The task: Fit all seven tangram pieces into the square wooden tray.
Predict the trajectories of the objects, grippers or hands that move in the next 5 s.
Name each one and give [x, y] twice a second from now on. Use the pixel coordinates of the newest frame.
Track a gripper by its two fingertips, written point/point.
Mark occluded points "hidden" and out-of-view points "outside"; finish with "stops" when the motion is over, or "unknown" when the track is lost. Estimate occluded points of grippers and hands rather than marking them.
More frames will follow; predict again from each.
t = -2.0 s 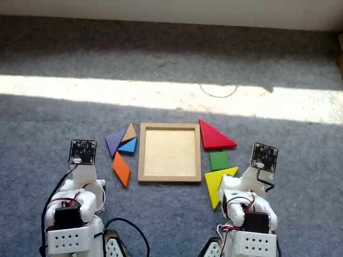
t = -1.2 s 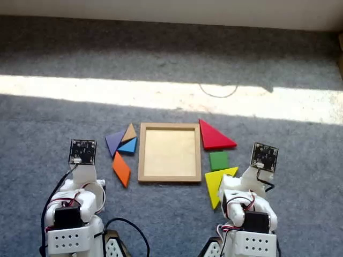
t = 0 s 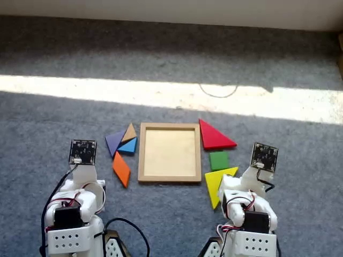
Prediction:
left gripper: [88, 187]/[84, 187] [94, 187]/[90, 186] [96, 186]/[92, 184] stops
right gripper: [242, 190]/[247, 191] [242, 190]/[247, 191] [246, 190]/[250, 191] [252, 190]/[256, 191] [244, 177]/[250, 176] [221, 149]/[232, 142] [209, 143]/[223, 133] [206, 141]/[221, 129] [207, 141]/[222, 130] [207, 143]/[222, 132] [210, 143]/[223, 132]

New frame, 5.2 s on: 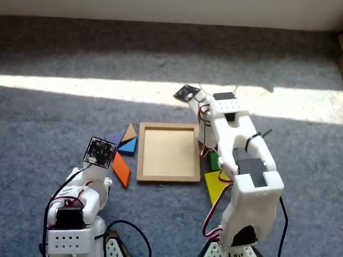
red triangle: [217, 137] [221, 126] [209, 128] [186, 149] [182, 151] [183, 150] [184, 151] stops
right gripper: [212, 142]/[223, 132] [215, 131]/[227, 121] [203, 132]/[216, 124] [179, 152]/[193, 147] [174, 150]/[189, 150] [174, 149]/[189, 150] [176, 150]/[191, 150] [177, 151]/[193, 151] [178, 152]/[195, 151] [192, 161]/[207, 163] [205, 171]/[220, 175]

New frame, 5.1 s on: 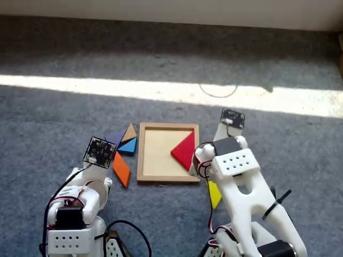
yellow triangle: [219, 183] [219, 183] [219, 183] [218, 182] [217, 181] [219, 182] [227, 190] [229, 194] stops
right gripper: [208, 172]/[223, 177] [207, 172]/[223, 179] [206, 171]/[222, 181] [207, 171]/[221, 182] [209, 172]/[222, 182] [212, 173]/[225, 182] [217, 173]/[232, 178] [218, 177]/[235, 181] [218, 183]/[235, 189] [217, 186]/[234, 192] [217, 185]/[233, 192]

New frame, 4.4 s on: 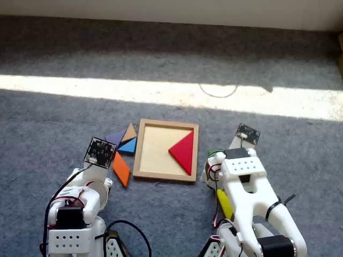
yellow triangle: [229, 194] [229, 194] [228, 194] [228, 194] [228, 194] [227, 193] [226, 192] [226, 192] [225, 193] [224, 192] [220, 189]
right gripper: [218, 186]/[234, 192] [217, 185]/[233, 192] [216, 185]/[232, 192] [216, 185]/[231, 192] [216, 184]/[231, 191] [216, 183]/[231, 189] [215, 182]/[231, 187] [216, 182]/[230, 187] [216, 184]/[228, 188] [215, 184]/[226, 187] [211, 182]/[223, 185]

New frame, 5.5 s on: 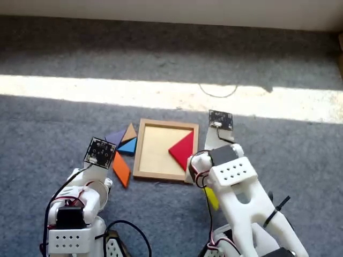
yellow triangle: [217, 187] hidden hidden hidden hidden [167, 137] [168, 135] stops
right gripper: [208, 181]/[220, 183] [190, 167]/[200, 162] [175, 150]/[180, 140] [168, 143]/[169, 132] [166, 143]/[167, 130] [161, 140]/[169, 128] [162, 141]/[172, 130] [171, 139]/[182, 129] [190, 147]/[203, 140] [211, 158]/[227, 156] [214, 163]/[231, 161]

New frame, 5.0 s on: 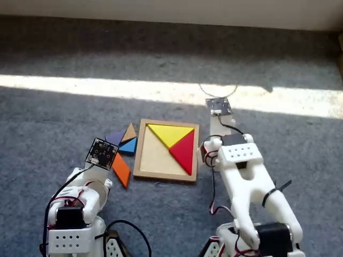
green square: hidden hidden [219, 158] hidden hidden hidden hidden [159, 154] stops
left gripper: [95, 185]/[91, 183] [95, 185]/[91, 183] [95, 185]/[91, 183] [95, 185]/[91, 183] [95, 185]/[91, 183] [95, 185]/[91, 183] [95, 185]/[91, 183] [93, 185]/[89, 183] [86, 181]/[82, 179] [93, 164]/[89, 162] [107, 145]/[102, 142]
right gripper: [214, 163]/[231, 161] [209, 162]/[228, 160] [211, 159]/[228, 157] [196, 156]/[213, 153] [157, 162]/[172, 154] [154, 159]/[170, 150] [159, 160]/[176, 150] [173, 163]/[191, 154] [213, 171]/[232, 168] [221, 174]/[239, 173] [221, 174]/[239, 173]

